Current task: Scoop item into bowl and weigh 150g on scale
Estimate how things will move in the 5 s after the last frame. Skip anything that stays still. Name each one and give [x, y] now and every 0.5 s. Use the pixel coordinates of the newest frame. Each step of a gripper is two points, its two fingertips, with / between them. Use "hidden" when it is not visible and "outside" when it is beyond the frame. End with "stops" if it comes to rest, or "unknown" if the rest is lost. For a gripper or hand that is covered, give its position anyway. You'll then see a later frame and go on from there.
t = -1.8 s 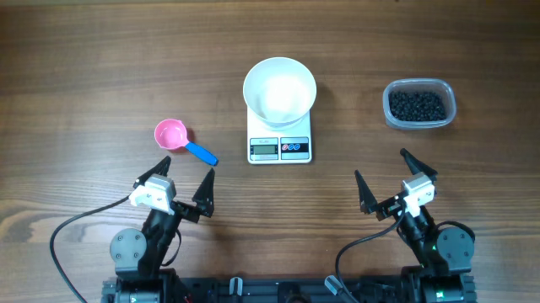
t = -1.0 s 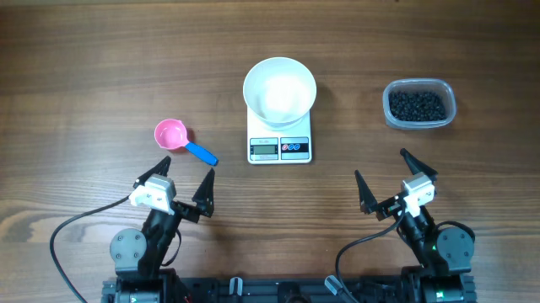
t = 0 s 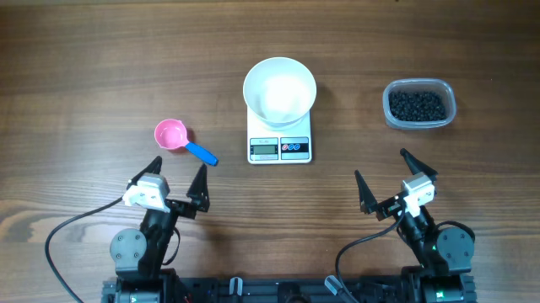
robot's left gripper: [161, 158]/[203, 165] [157, 159]/[198, 163] [157, 159]/[198, 163] [159, 157]/[198, 162] [137, 158]/[177, 149] [123, 143]/[166, 124] [154, 132]/[187, 115] [150, 151]/[168, 127] [158, 156]/[170, 138] [165, 150]/[168, 145] [169, 139]/[169, 139]

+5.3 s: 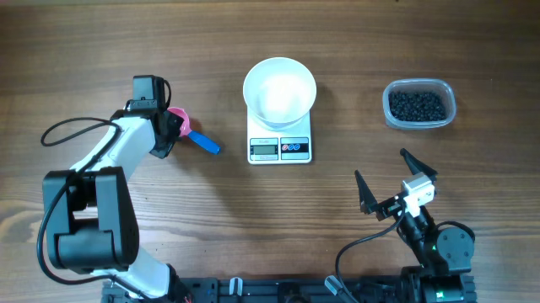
pink scoop with blue handle: [185, 130] [181, 120] [194, 124] [207, 137] [214, 137] [239, 140] [269, 143] [281, 145] [294, 155] stops
robot's left gripper: [170, 136]/[170, 136] [161, 128]/[161, 128] [185, 128]/[185, 128] [189, 143]/[189, 143] [198, 146]/[198, 146] [225, 150]/[225, 150] [251, 149]/[251, 149] [264, 151]/[264, 150] [275, 160]/[275, 160] stops
robot's right gripper: [357, 171]/[400, 150] [357, 171]/[400, 150] [357, 171]/[400, 150] [357, 171]/[400, 150] [356, 173]/[369, 167] [350, 180]/[354, 178] [333, 173]/[342, 172] [299, 173]/[310, 167] [304, 164]/[309, 162] [302, 167]/[306, 165] [304, 166]/[305, 166]

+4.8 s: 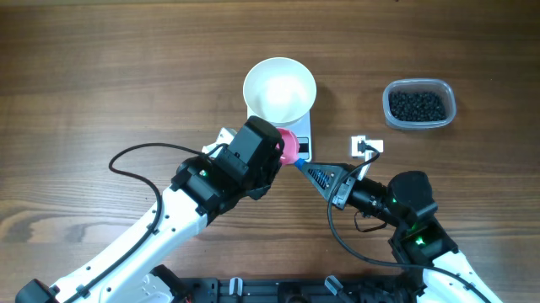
pink scoop with blue handle: [294, 155] [294, 155] [296, 157] [334, 139] [393, 137] [413, 153] [426, 161] [443, 149] [460, 125] [455, 109] [447, 100]
robot's left gripper: [275, 161]/[276, 160] [274, 163]/[276, 159] [264, 163]/[277, 134] [228, 143]/[248, 113] [222, 153]/[249, 120] [224, 153]/[249, 123] [231, 144]/[241, 132] [242, 133]/[242, 133] [278, 141]/[278, 141] [285, 148]/[285, 148] [286, 148]/[286, 148]
robot's right gripper: [304, 167]/[305, 166] [304, 167]/[304, 167] [306, 167]/[307, 167] [338, 141]/[338, 141] [406, 146]/[407, 146] [425, 179]/[426, 179] [424, 173]/[425, 174] [445, 164]/[446, 165] [459, 136]/[460, 137] [456, 127]/[457, 128] [441, 112]/[442, 112]

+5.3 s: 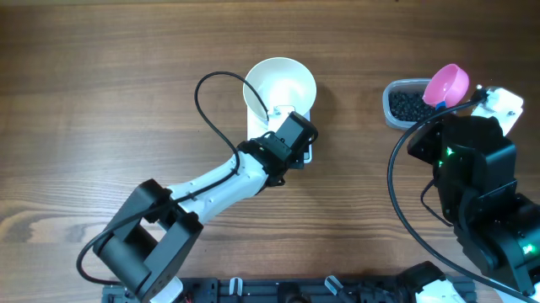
robot's left gripper: [287, 146]/[287, 146] [288, 146]/[288, 146] [287, 146]/[287, 146] [288, 144]/[288, 144] [288, 145]/[288, 145] [287, 145]/[287, 145] [287, 146]/[287, 146] [286, 147]/[286, 147] [281, 148]/[284, 148] [240, 142]/[285, 145] [222, 139]/[266, 158]

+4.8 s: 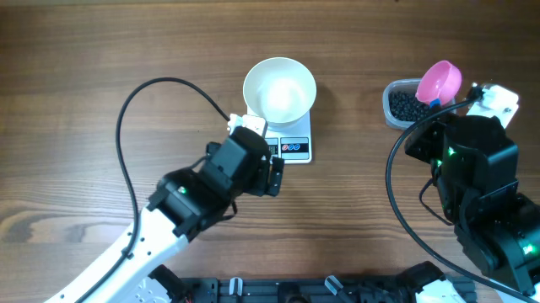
pink scoop with blue handle: [438, 94] [437, 97] [436, 103] [436, 104] [436, 104] [436, 105] [436, 105] [436, 105] [436, 105] [436, 105] [427, 107]
robot's left gripper: [235, 152]/[279, 164] [214, 133]/[257, 160] [204, 134]/[248, 161] [204, 134]/[248, 161] [198, 135]/[238, 164] [202, 136]/[240, 165] [202, 136]/[240, 165] [202, 142]/[237, 177] [200, 144]/[232, 181] [198, 145]/[228, 183] [197, 144]/[227, 183]

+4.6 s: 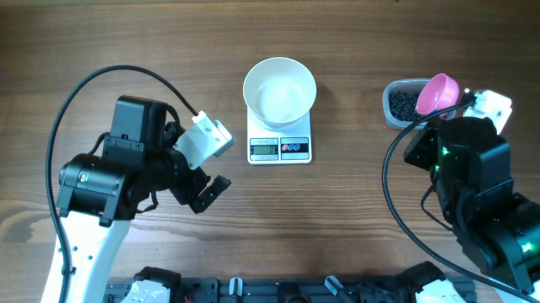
pink scoop with blue handle: [436, 105] [425, 108] [414, 110] hidden [395, 110] hidden hidden hidden hidden hidden hidden
robot's right gripper: [434, 119]/[435, 119] [433, 119]/[434, 119] [412, 120]/[413, 120] [410, 116]/[411, 116] [395, 114]/[396, 114] [393, 111]/[394, 112] [428, 113]/[429, 114] [428, 108]/[429, 108] [429, 109]/[429, 108] [424, 109]/[425, 109] [425, 112]/[426, 111]

